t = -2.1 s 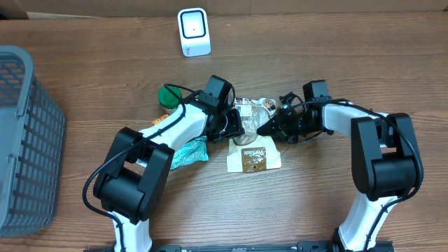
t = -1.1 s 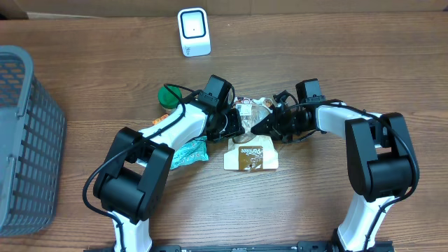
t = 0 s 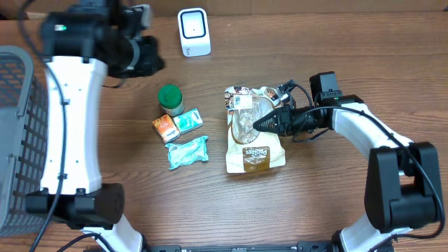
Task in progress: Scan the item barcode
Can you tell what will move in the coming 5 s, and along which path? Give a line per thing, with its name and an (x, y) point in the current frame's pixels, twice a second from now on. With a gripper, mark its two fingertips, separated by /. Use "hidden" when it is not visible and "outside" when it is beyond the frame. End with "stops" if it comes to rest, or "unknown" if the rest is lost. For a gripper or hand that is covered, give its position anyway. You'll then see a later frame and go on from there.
beige and brown snack pouch: (254, 130) (255, 124) (247, 130) (246, 128) (247, 125) (248, 123) (255, 79) hidden (245, 10) (225, 17) (221, 18)
robot's left gripper: (157, 66)/(158, 66) (90, 71)/(94, 70) (71, 74)/(111, 65) (63, 74)/(104, 66) (45, 79)/(88, 70) stops
robot's right gripper: (255, 128)/(255, 128) (255, 124)/(255, 124) (246, 134)/(246, 134) (253, 131)/(253, 131) (252, 126)/(252, 126) (251, 126)/(251, 126) (257, 101)/(257, 101) (253, 17)/(253, 17) (237, 3)/(237, 3) (222, 19)/(222, 19) (214, 22)/(214, 22)

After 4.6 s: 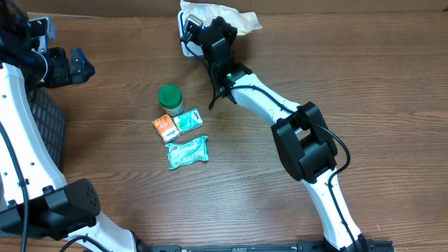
beige and brown snack pouch: (220, 18) (222, 18) (224, 17) (315, 49) (336, 99) (337, 108) (339, 117) stops
robot's right gripper: (219, 20)/(219, 20) (214, 23)/(214, 23) (228, 20)/(228, 20) (315, 59)/(315, 59) (333, 97)/(333, 97) (339, 103)/(339, 103) (335, 100)/(352, 112) (352, 74)/(374, 92) (272, 88)/(293, 94) (207, 138)/(224, 138) (192, 152)/(206, 152)

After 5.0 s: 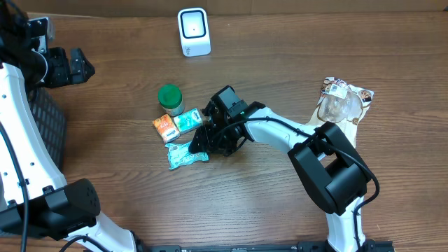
teal wipes packet: (187, 153) (196, 153) (210, 149) (225, 144) (236, 141) (236, 141) (235, 139) (233, 128) (239, 114) (242, 109) (244, 83)
robot's right gripper: (192, 152)/(206, 152) (204, 156)/(205, 156) (240, 131)/(241, 131) (246, 140)/(246, 140) (250, 143)/(260, 144) (249, 137)/(258, 139) (247, 144)/(247, 144) (244, 132)/(244, 132) (252, 120)/(252, 120) (255, 117)/(255, 117) (260, 99)/(261, 99)

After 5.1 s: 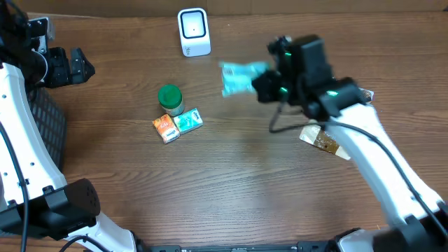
teal wipes packet: (245, 78) (201, 4) (201, 18) (203, 1) (203, 2) (202, 3) (202, 4) (216, 7) (260, 48) (305, 88) (310, 109)
robot's right gripper: (256, 85)/(256, 85) (214, 9)/(214, 9) (207, 5)/(207, 5) outside (211, 0)/(211, 0) (211, 1)/(211, 1) (211, 3)/(211, 3) (233, 16)/(233, 16) (301, 82)/(301, 82) (331, 107)/(331, 107) (321, 109)/(349, 125)

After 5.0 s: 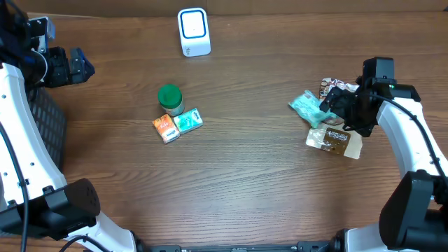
teal wipes packet: (310, 109) (301, 104) stops
small teal tissue pack: (188, 121) (188, 121) (188, 121) (188, 121) (188, 121) (188, 121) (188, 121) (187, 121) (188, 122) (198, 127) (207, 132)
robot's right gripper: (321, 109)/(349, 125) (305, 98)/(335, 113) (266, 96)/(295, 106) (234, 115)/(262, 119) (233, 112)/(257, 117) (220, 113)/(240, 119) (185, 125)/(201, 129) (181, 124)/(196, 128) (183, 123)/(196, 127) (195, 129)/(195, 129) (214, 136)/(215, 136)

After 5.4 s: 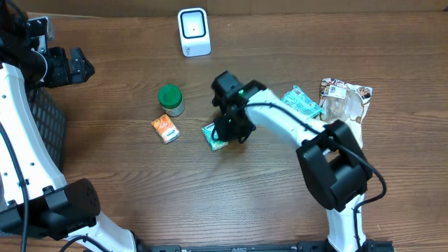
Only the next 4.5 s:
small teal tissue pack: (215, 136) (215, 136) (215, 136) (215, 136) (214, 136) (211, 131) (217, 116) (224, 101) (226, 94) (226, 94)
robot's right gripper: (223, 139)/(230, 136) (242, 128)/(252, 127) (231, 137)/(241, 135) (221, 144)/(230, 142) (222, 145)/(222, 145) (219, 133)/(220, 133) (234, 113)/(234, 113) (233, 110)/(233, 110) stops

